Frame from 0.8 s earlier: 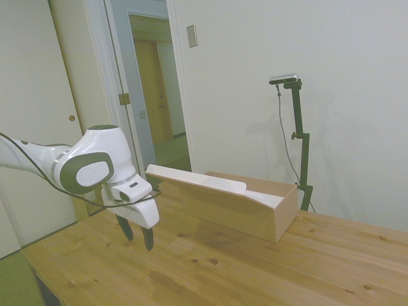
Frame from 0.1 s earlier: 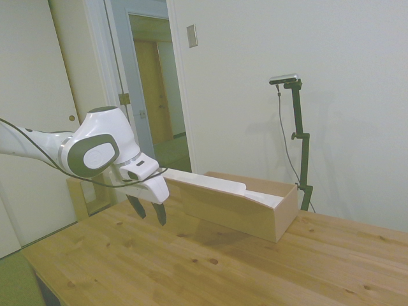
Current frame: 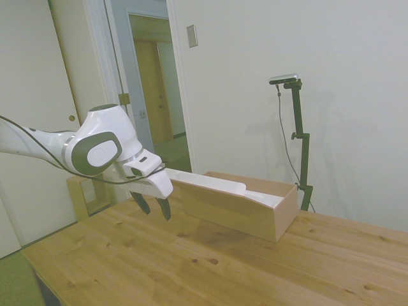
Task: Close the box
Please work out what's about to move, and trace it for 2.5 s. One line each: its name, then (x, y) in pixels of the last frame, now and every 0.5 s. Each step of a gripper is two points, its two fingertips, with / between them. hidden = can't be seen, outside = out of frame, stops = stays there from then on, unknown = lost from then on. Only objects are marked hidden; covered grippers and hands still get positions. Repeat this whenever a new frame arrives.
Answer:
brown cardboard box: (233, 202) (233, 201) (232, 195) (233, 189) (237, 193) (241, 200)
gripper: (168, 219)/(150, 214) (188, 197)/(168, 194) (221, 183)/(201, 180) (245, 161)/(224, 160) (257, 157)/(234, 156) (228, 175)/(207, 171)

